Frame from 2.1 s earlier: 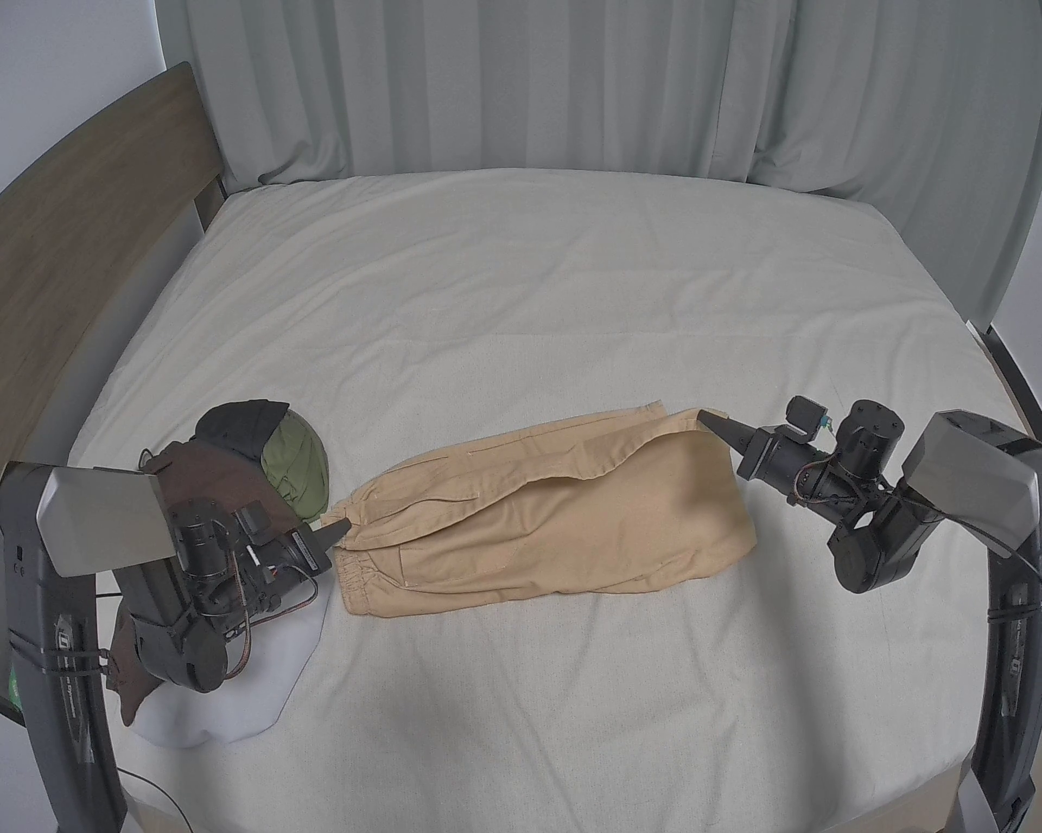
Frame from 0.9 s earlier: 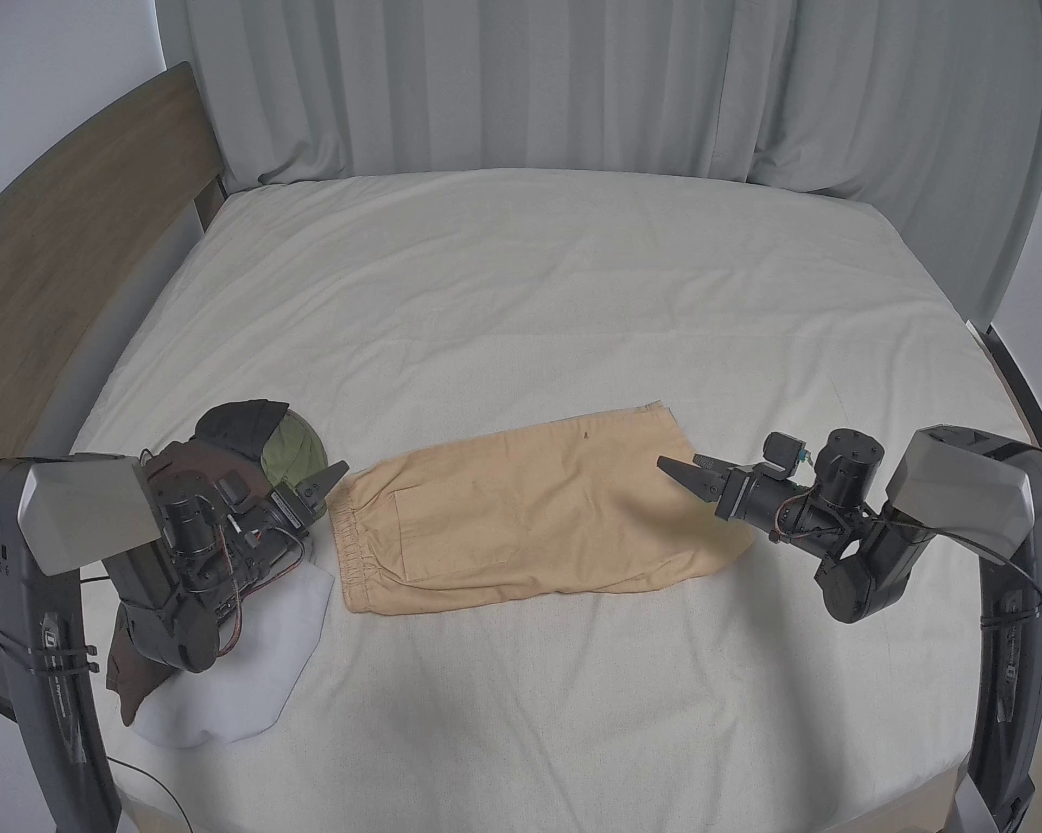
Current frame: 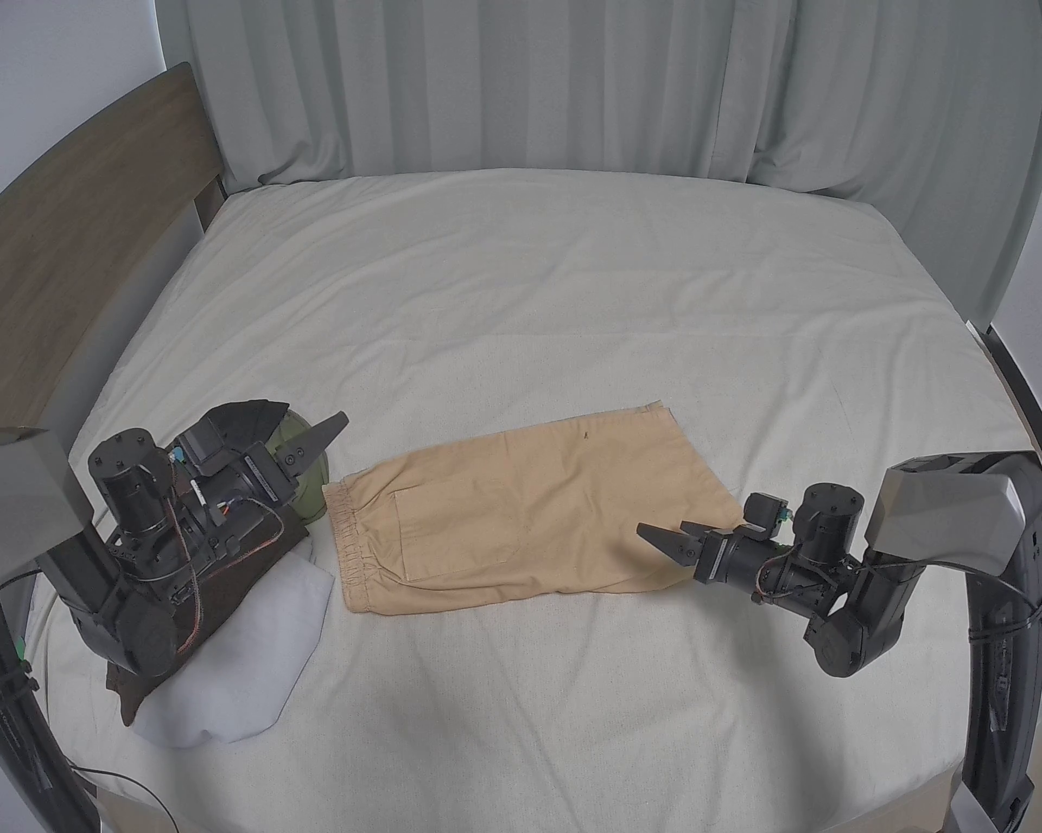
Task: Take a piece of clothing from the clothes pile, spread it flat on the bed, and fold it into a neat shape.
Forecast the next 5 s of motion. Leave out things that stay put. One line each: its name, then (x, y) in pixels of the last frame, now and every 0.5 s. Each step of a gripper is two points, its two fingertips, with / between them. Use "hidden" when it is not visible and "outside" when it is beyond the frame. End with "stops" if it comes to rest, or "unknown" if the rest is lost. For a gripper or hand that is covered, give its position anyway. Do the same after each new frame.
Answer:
tan shorts: (544, 516) (544, 516) (544, 516) (544, 516) (544, 516) (544, 516) (544, 516) (546, 517) (552, 523) (567, 543) (582, 568)
robot's left gripper: (303, 446)/(344, 422) (307, 455)/(355, 448) (319, 479)/(372, 501) (317, 488)/(375, 528) (319, 490)/(376, 537) (322, 500)/(379, 548) (325, 512)/(382, 560) (331, 518)/(386, 565) stops
robot's right gripper: (642, 524)/(684, 521) (637, 554)/(680, 551) (634, 581)/(678, 576) (635, 598)/(680, 595) (634, 601)/(679, 601) (617, 579)/(659, 592) (608, 548)/(648, 565) (628, 560)/(631, 561) (639, 567)/(642, 569) (656, 592)/(659, 593) (682, 635)/(685, 636)

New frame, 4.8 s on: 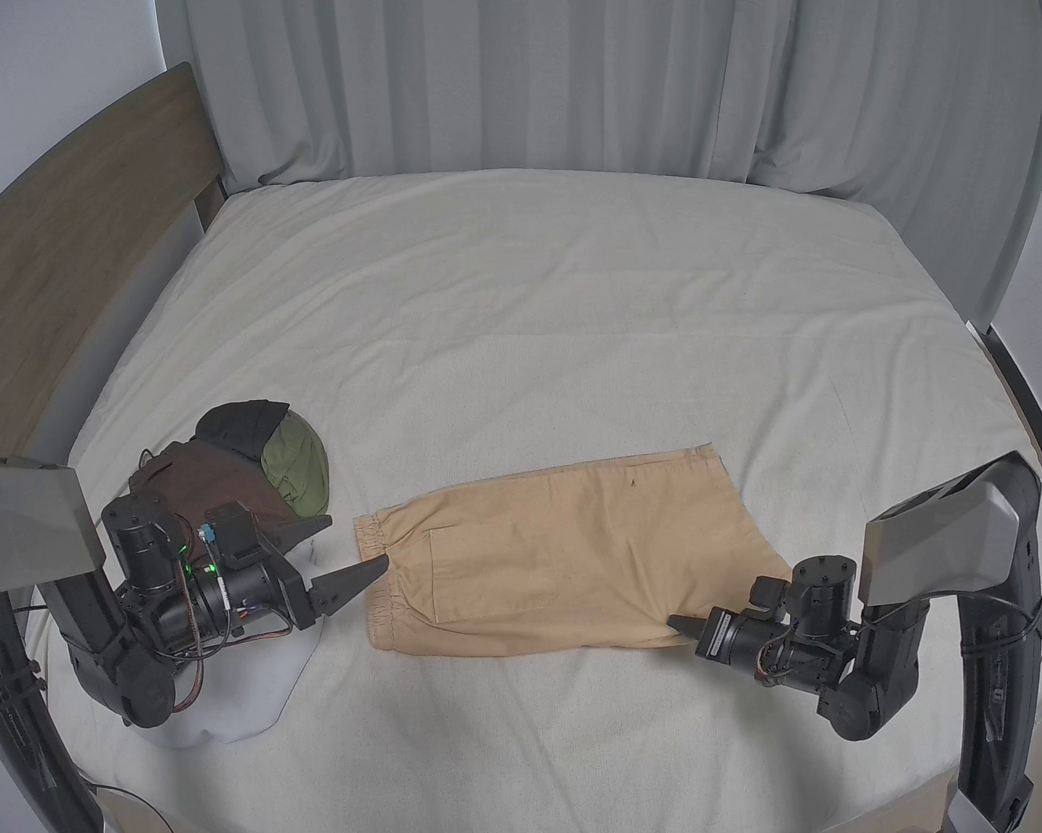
tan shorts: (576, 560) (591, 579) (598, 589) stops
robot's left gripper: (332, 522)/(386, 562) (332, 525)/(386, 565) (332, 517)/(386, 557) (331, 523)/(384, 561) (341, 535)/(391, 559) (359, 543)/(409, 552) (367, 560)/(418, 568) (373, 581)/(423, 587) (373, 593)/(424, 596) (373, 599)/(422, 587) (393, 614)/(441, 601)
robot's right gripper: (672, 617)/(675, 618) (689, 654)/(692, 654) (666, 683)/(716, 688) (657, 699)/(703, 691) (675, 672)/(719, 652) (693, 643)/(734, 625) (695, 643)/(735, 625) (695, 645)/(736, 627) stops

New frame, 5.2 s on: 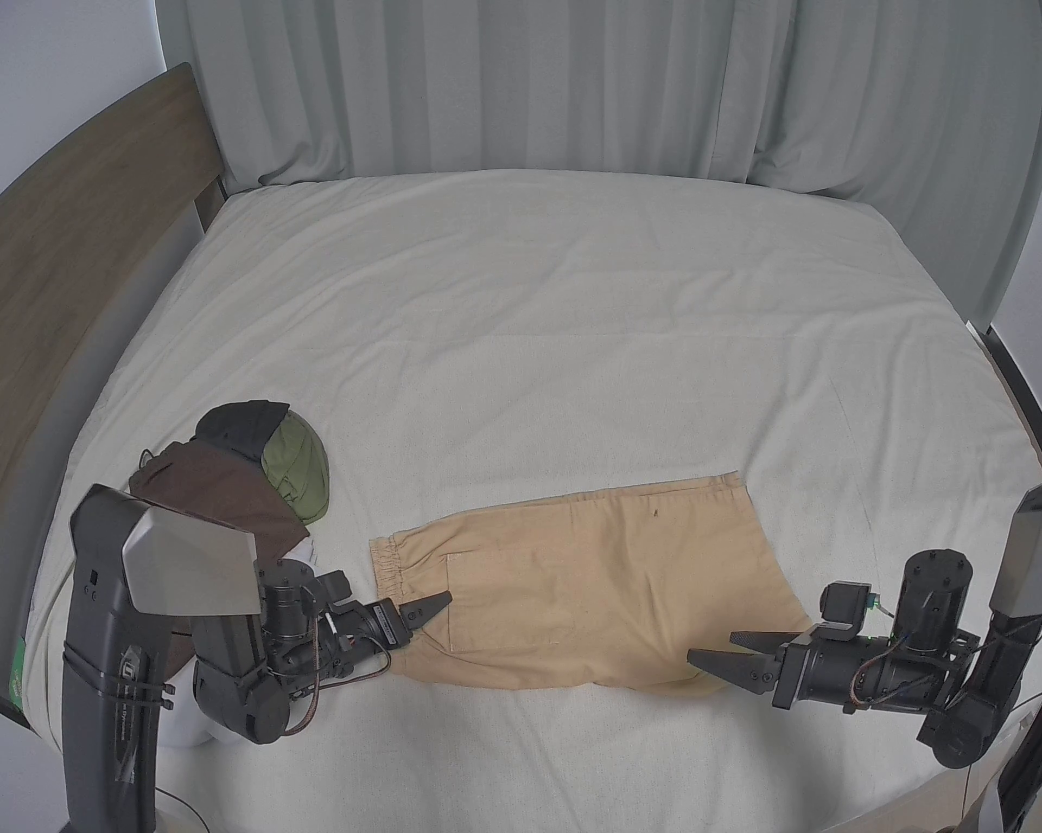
tan shorts: (599, 591) (599, 591) (598, 591) (588, 593) (580, 596) (574, 597) (551, 597) (523, 597) (532, 599) (540, 602) (556, 599)
robot's left gripper: (400, 613)/(450, 600) (415, 611)/(440, 604) (422, 608)/(428, 606) (413, 608)/(419, 607) (400, 608)/(405, 606) (396, 603)/(401, 601) (370, 593)/(374, 592) (342, 578)/(347, 576) (349, 570)/(353, 568) (380, 566)/(385, 565) (429, 547)/(435, 546)

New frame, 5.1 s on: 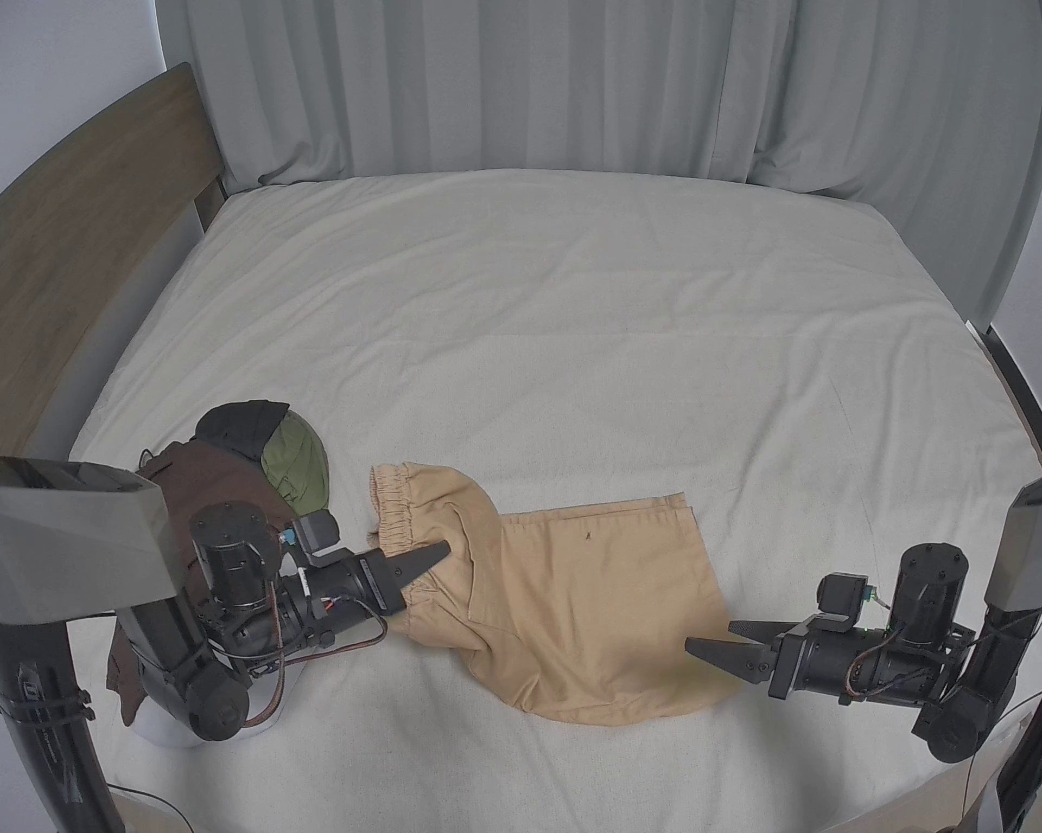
tan shorts: (560, 599) (576, 595) (596, 599) (613, 603) (618, 606) (622, 610) (627, 613) stops
robot's left gripper: (441, 551)/(447, 549) (490, 555)/(495, 553) (536, 557)/(541, 553) (585, 578)/(590, 574) (610, 596)/(616, 593) (590, 592)/(639, 570) (572, 584)/(626, 568) (489, 566)/(555, 579) (388, 552)/(446, 604) (370, 547)/(428, 597) (371, 550)/(430, 600)
robot's right gripper: (688, 641)/(731, 623) (696, 616)/(738, 599) (703, 591)/(743, 576) (703, 588)/(743, 574) (704, 584)/(744, 570) (704, 584)/(744, 570) (698, 594)/(738, 580) (680, 620)/(719, 616) (660, 632)/(705, 633) (655, 653)/(706, 657) (653, 650)/(704, 655)

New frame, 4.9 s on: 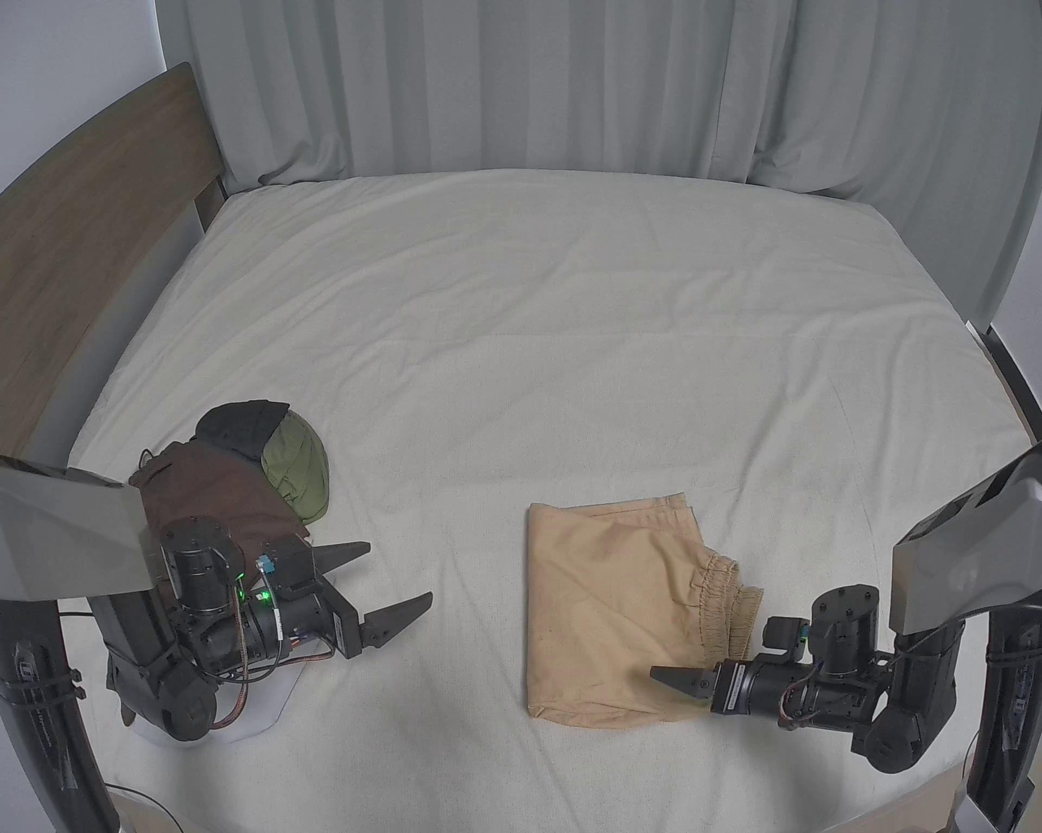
tan shorts: (632, 615) (632, 615) (632, 615) (632, 615) (632, 615) (632, 615) (630, 613) (629, 611) (628, 606) (627, 599) (624, 595)
robot's right gripper: (654, 668)/(706, 671) (667, 584)/(715, 598) (672, 583)/(721, 599) (693, 642)/(746, 638) (707, 677)/(760, 673) (697, 679)/(750, 676) (674, 658)/(725, 664) (695, 659)/(704, 660) (684, 635)/(694, 635) (677, 612)/(687, 612) (670, 602)/(680, 601)

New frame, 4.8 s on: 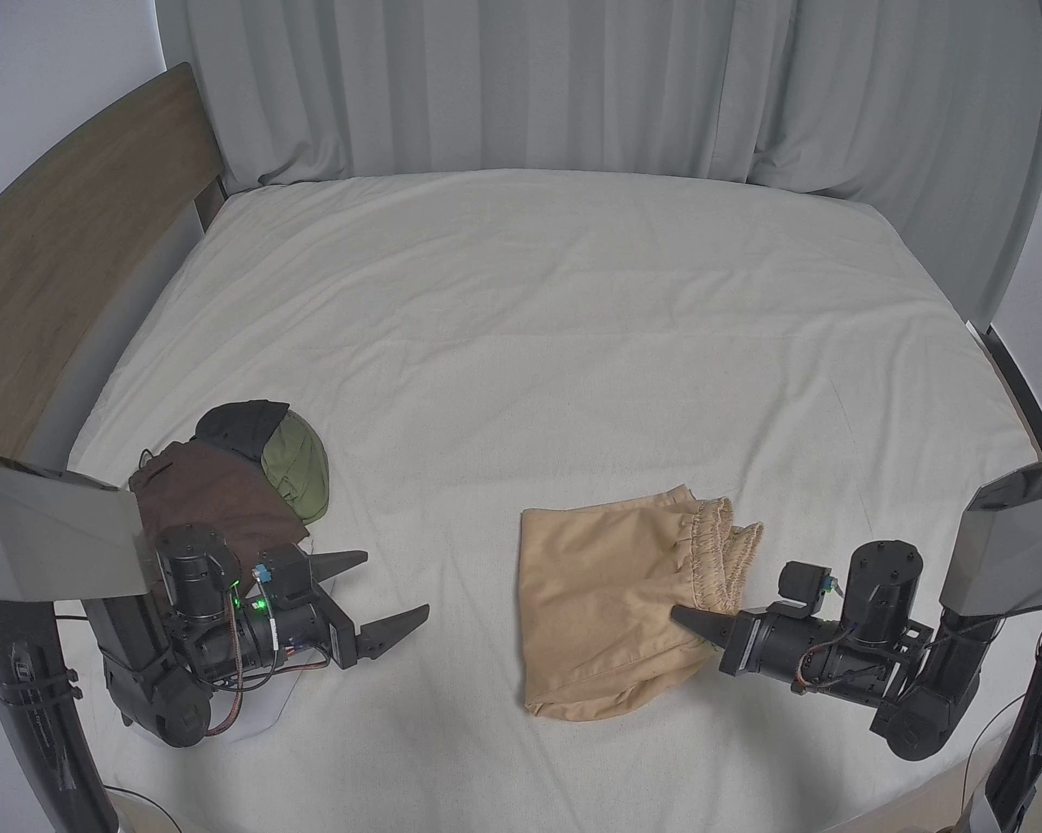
tan shorts: (627, 597) (620, 591) (612, 586) (602, 558) (583, 501) (565, 446) (567, 420) (565, 396) (566, 431) (570, 478) (576, 486)
robot's right gripper: (675, 608)/(685, 607) (656, 587)/(666, 586) (645, 563)/(653, 561) (640, 522)/(647, 519) (622, 454)/(627, 454) (602, 399)/(608, 401) (600, 368)/(606, 371) (598, 337)/(604, 340) (597, 394)/(603, 397) (615, 485)/(622, 487) (620, 511)/(635, 512)

